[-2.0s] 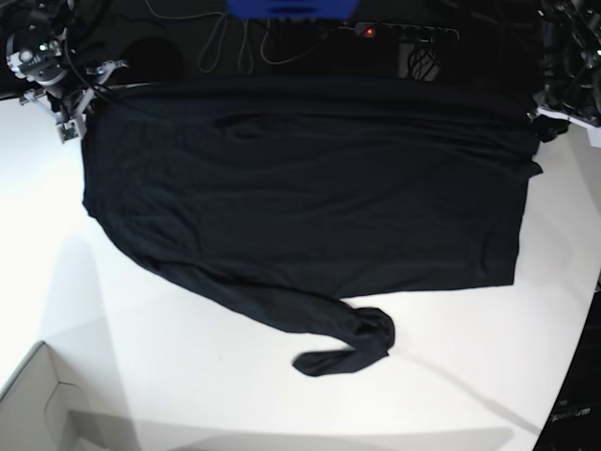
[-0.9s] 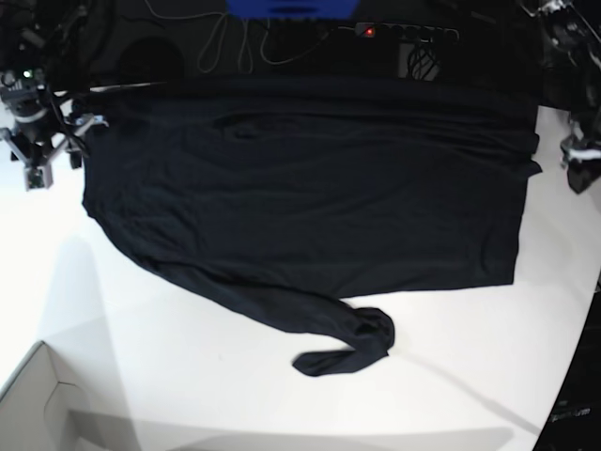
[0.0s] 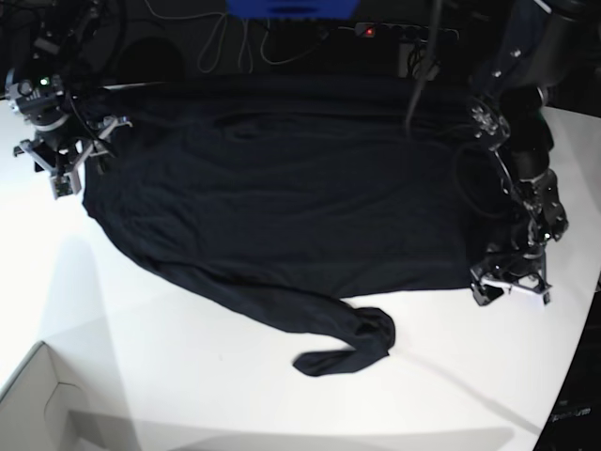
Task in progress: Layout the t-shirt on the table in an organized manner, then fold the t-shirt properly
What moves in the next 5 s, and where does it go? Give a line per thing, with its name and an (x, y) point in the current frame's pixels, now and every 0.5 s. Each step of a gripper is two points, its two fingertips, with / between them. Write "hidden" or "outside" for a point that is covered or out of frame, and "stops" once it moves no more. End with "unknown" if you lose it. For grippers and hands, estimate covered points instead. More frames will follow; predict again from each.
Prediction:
black long-sleeved t-shirt: (308, 197) (308, 197) (308, 197) (308, 197) (308, 197) (308, 197) (308, 195) (308, 186) (307, 175) (305, 170) (304, 165)
robot's left gripper: (502, 288)/(479, 302) (492, 294)/(491, 294) (492, 293)/(491, 293) (497, 285)/(496, 285) (496, 285)/(495, 285) (496, 284)/(495, 285) (509, 299)/(508, 299) (516, 291)/(515, 291) (526, 241)/(526, 241) (531, 212)/(530, 212) (530, 194)/(529, 195)
robot's right gripper: (106, 166)/(78, 172) (115, 200)/(86, 207) (184, 271)/(159, 283) (187, 270)/(164, 279) (189, 278)/(168, 285) (179, 281)/(177, 282) (168, 282)/(166, 283) (168, 268)/(166, 269) (148, 222)/(146, 223) (141, 197)/(139, 198) (143, 168)/(141, 170)

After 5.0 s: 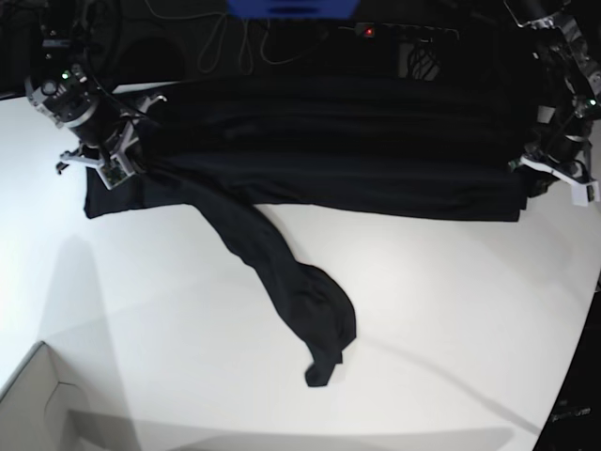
black long-sleeved t-shirt: (304, 165) (304, 163) (304, 162) (304, 162) (304, 163) (304, 163) (304, 176) stops
robot's left gripper: (530, 194)/(529, 195) (545, 181)/(545, 182) (536, 166)/(535, 166) (530, 155)/(529, 155) (536, 151)/(522, 157) (531, 172)/(519, 179) (531, 174)/(519, 182) (528, 171)/(515, 178) (527, 177)/(512, 183) (534, 179)/(509, 189) (536, 163)/(509, 173)
robot's right gripper: (143, 168)/(141, 170) (147, 160)/(145, 162) (148, 144)/(146, 146) (148, 139)/(146, 140) (152, 128)/(130, 142) (152, 149)/(131, 161) (145, 175)/(125, 185) (124, 189)/(102, 199) (149, 212)/(119, 225) (227, 280)/(201, 295) (270, 290)/(247, 301)

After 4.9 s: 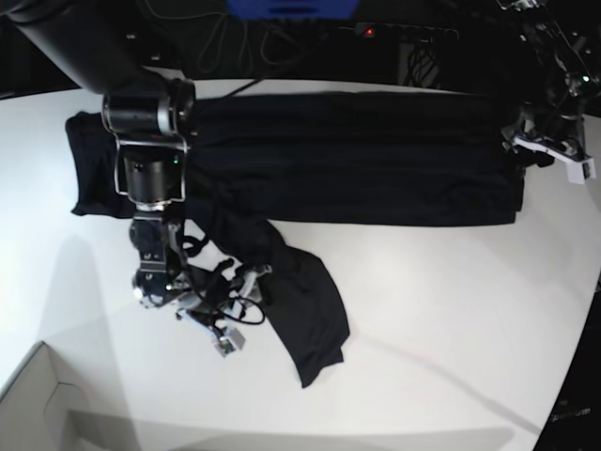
black long-sleeved t-shirt: (301, 177) (301, 176) (302, 175) (302, 170) (302, 166) stops
robot's left gripper: (537, 166)/(510, 176) (536, 164)/(509, 173) (537, 159)/(509, 169) (563, 164)/(536, 175) (563, 165)/(536, 176) (571, 199)/(542, 211) (426, 273)/(389, 267) (337, 250)/(299, 246) (342, 242)/(306, 246) (330, 245)/(319, 246) (356, 255)/(356, 255)
robot's right gripper: (266, 299)/(243, 310) (276, 285)/(264, 290) (273, 311)/(272, 312) (372, 214)/(371, 216) (397, 166)/(396, 168) (400, 163)/(392, 178) (211, 187)/(197, 197) (150, 176)/(135, 181) (151, 164)/(137, 170) (152, 160)/(138, 166) (152, 154)/(138, 160)

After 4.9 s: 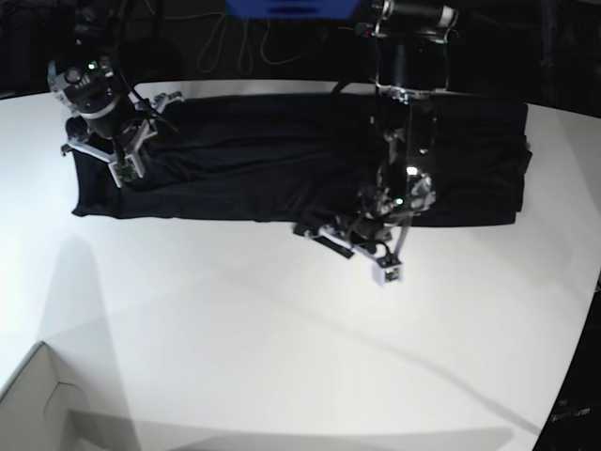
robot's left gripper: (342, 246)/(341, 246) (395, 245)/(395, 246) (520, 222)/(520, 223) (510, 187)/(509, 187) (538, 188)/(535, 190) (553, 174)/(537, 188) (546, 160)/(527, 181) (519, 168)/(496, 188) (520, 167)/(495, 186) (500, 176)/(495, 179) (528, 183)/(525, 185)

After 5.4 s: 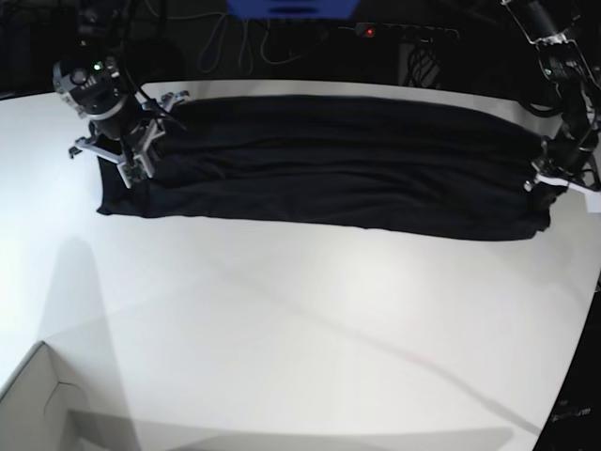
black long-sleeved t-shirt: (317, 164) (293, 163) (273, 163) (264, 162) (260, 162) stops
robot's left gripper: (537, 204)/(534, 206) (460, 200)/(454, 200) (355, 198)/(349, 196) (311, 193)/(305, 190) (289, 178)/(283, 176) (287, 183)/(282, 180) (278, 186)/(260, 176) (398, 197)/(390, 195) (314, 151)/(309, 149) (294, 134)/(289, 130) (322, 152)/(318, 150)
robot's right gripper: (161, 154)/(147, 161) (162, 155)/(148, 161) (162, 155)/(148, 162) (162, 160)/(148, 167) (162, 160)/(148, 166) (162, 159)/(148, 165) (162, 158)/(148, 164) (162, 158)/(148, 164) (150, 160)/(136, 165) (107, 172)/(92, 176) (111, 169)/(97, 173)

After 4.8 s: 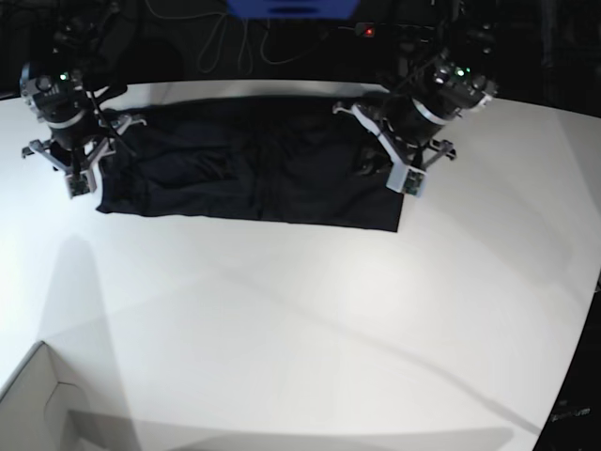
black long-sleeved t-shirt: (255, 162) (255, 161) (255, 160) (255, 159) (255, 159) (256, 159) (251, 157) (273, 157) (306, 158) (338, 157) (344, 158)
robot's left gripper: (359, 169)/(354, 167) (277, 111)/(273, 107) (288, 123)/(284, 118) (401, 152)/(397, 150) (434, 162)/(430, 160) (461, 173)/(457, 171) (524, 166)/(519, 166) (535, 157)/(531, 156) (558, 138)/(553, 138) (509, 143)/(505, 142) (443, 155)/(438, 154)
robot's right gripper: (109, 170)/(94, 173) (110, 169)/(96, 173) (119, 160)/(87, 164) (131, 172)/(98, 173) (140, 169)/(108, 169) (138, 165)/(131, 164) (116, 171)/(113, 171) (193, 178)/(190, 179) (324, 177)/(322, 180) (376, 182)/(375, 185) (382, 186)/(381, 190)

